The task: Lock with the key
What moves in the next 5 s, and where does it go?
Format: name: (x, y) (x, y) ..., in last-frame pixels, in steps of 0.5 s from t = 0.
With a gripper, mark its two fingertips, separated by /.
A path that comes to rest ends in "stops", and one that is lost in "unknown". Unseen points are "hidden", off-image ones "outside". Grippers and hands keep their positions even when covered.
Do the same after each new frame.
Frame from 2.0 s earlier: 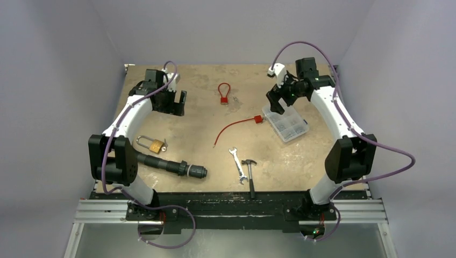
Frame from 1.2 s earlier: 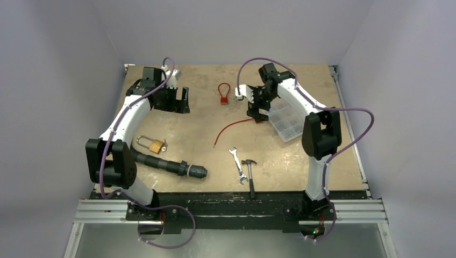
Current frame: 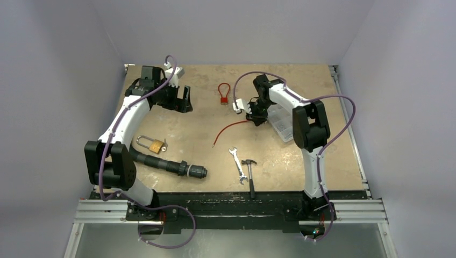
long red cable lock with key: (239, 127) (227, 110) (224, 115) (224, 117) (223, 120) (223, 123) (222, 127) (213, 126) (210, 119) stops
robot's left gripper: (175, 104)/(192, 109) (185, 92)/(199, 102) (211, 100)/(213, 123) (227, 110)/(227, 129) (237, 121)/(235, 135) (239, 127)/(237, 136) (240, 132)/(238, 138) (232, 127)/(231, 131) (229, 114)/(229, 119) (232, 116)/(232, 121) (233, 115)/(233, 120)
robot's right gripper: (256, 124)/(255, 119) (245, 112)/(245, 106) (240, 120)/(240, 117) (238, 124)/(237, 122) (237, 128)/(236, 125) (237, 133)/(236, 130) (235, 136)/(233, 133) (246, 122)/(243, 112) (251, 123)/(250, 113) (243, 123)/(241, 113) (239, 123)/(239, 121)

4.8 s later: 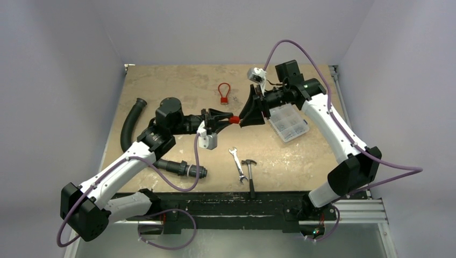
long red cable lock with key: (213, 120) (211, 125) (209, 132) (208, 136) (209, 136) (210, 135) (211, 133) (213, 126) (217, 112) (222, 107) (226, 108)
robot's left gripper: (233, 116)/(233, 121) (231, 120)/(231, 125) (230, 130)/(230, 132) (230, 135)/(230, 137) (231, 138)/(230, 140) (232, 133)/(231, 135) (233, 131)/(232, 133) (233, 128)/(230, 136) (218, 94)/(222, 123) (187, 88)/(194, 102) (188, 108)/(191, 117)
robot's right gripper: (240, 124)/(239, 117) (239, 126)/(238, 125) (237, 134)/(237, 133) (242, 140)/(238, 134) (238, 145)/(233, 134) (234, 143)/(232, 127) (232, 142)/(231, 127) (233, 139)/(232, 131) (242, 120)/(244, 112) (250, 110)/(251, 101) (252, 110)/(252, 100)

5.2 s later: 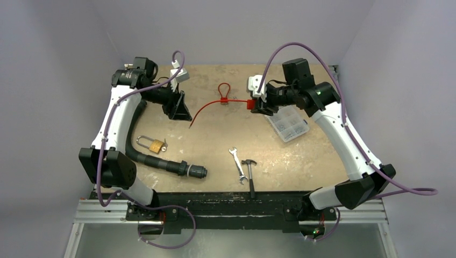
long red cable lock with key: (226, 108) (226, 105) (225, 104) (227, 92) (232, 66) (237, 64) (239, 64) (240, 64) (240, 62) stops
robot's left gripper: (188, 110)/(192, 118) (191, 114)/(195, 120) (194, 113)/(196, 117) (203, 101)/(203, 102) (219, 67)/(220, 67) (233, 65)/(234, 65) (238, 67)/(239, 67) stops
robot's right gripper: (252, 110)/(252, 100) (251, 108)/(252, 98) (251, 107)/(252, 97) (247, 106)/(249, 97) (238, 89)/(243, 82) (238, 88)/(243, 81) (238, 89)/(243, 81) (238, 87)/(243, 80) (239, 85)/(244, 78) (237, 83)/(242, 76) (237, 80)/(243, 74)

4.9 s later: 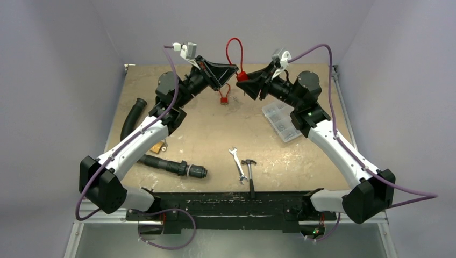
long red cable lock with key: (237, 61) (239, 60) (239, 59) (238, 66) (237, 74) (237, 82) (235, 87) (234, 90) (228, 89) (220, 87) (223, 94)
robot's left gripper: (238, 69)/(238, 69) (240, 69)/(241, 69) (240, 67)/(241, 68) (226, 65)/(234, 73) (227, 67)/(236, 78) (226, 70)/(235, 77) (231, 79)/(234, 82) (234, 85)/(235, 85) (224, 77)/(224, 77) (220, 78)/(220, 78) (223, 91)/(222, 92)
robot's right gripper: (237, 81)/(243, 75) (239, 79)/(245, 72) (238, 79)/(244, 72) (243, 77)/(249, 70) (245, 81)/(251, 74) (246, 97)/(250, 88) (245, 103)/(249, 94) (244, 104)/(247, 94) (240, 107)/(249, 87) (246, 102)/(250, 85) (243, 119)/(242, 111)

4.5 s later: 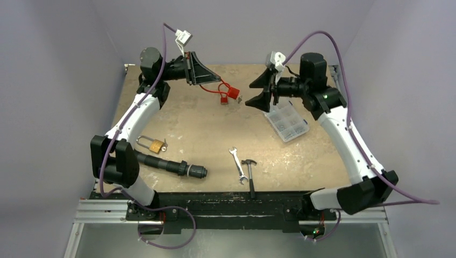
long red cable lock with key: (219, 87) (223, 94) (226, 101) (228, 100) (230, 97) (230, 92) (229, 90) (232, 93) (235, 98) (233, 101) (233, 102)
robot's left gripper: (220, 78)/(220, 78) (222, 91)/(222, 92) (227, 95)/(227, 96) (228, 95)/(228, 96) (231, 89)/(231, 90) (230, 79)/(231, 80) (227, 80)/(227, 80) (226, 81)/(226, 81) (205, 57)/(212, 77) (239, 92)/(234, 116) (247, 107)/(242, 124)
robot's right gripper: (246, 102)/(250, 85) (244, 120)/(242, 111) (245, 118)/(243, 112) (243, 118)/(243, 116) (244, 113)/(244, 112) (249, 100)/(249, 99) (249, 101)/(249, 100) (249, 102)/(249, 101) (253, 110)/(253, 110) (247, 115)/(247, 114) (244, 117)/(244, 116)

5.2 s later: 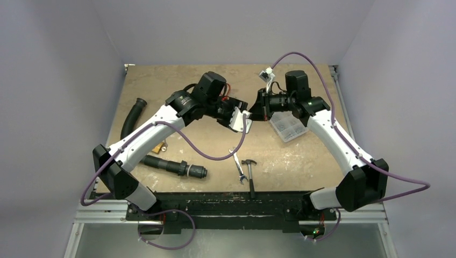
long red cable lock with key: (232, 103) (230, 106) (228, 107) (228, 106) (228, 105) (227, 105) (225, 104) (222, 104) (209, 101) (211, 111) (214, 123)
robot's left gripper: (246, 111)/(242, 122) (244, 113)/(241, 122) (242, 113)/(240, 123) (244, 113)/(241, 123) (245, 112)/(243, 121) (245, 111)/(243, 121) (244, 110)/(242, 120) (245, 110)/(243, 120) (227, 100)/(226, 110) (226, 136)/(219, 141) (228, 141)/(221, 146)
robot's right gripper: (244, 117)/(244, 117) (242, 120)/(245, 117) (245, 119)/(249, 114) (241, 118)/(245, 113) (242, 119)/(243, 118) (245, 120)/(246, 119) (251, 119)/(251, 119) (254, 119)/(254, 119) (255, 126)/(258, 121) (242, 113)/(249, 109) (223, 119)/(231, 116)

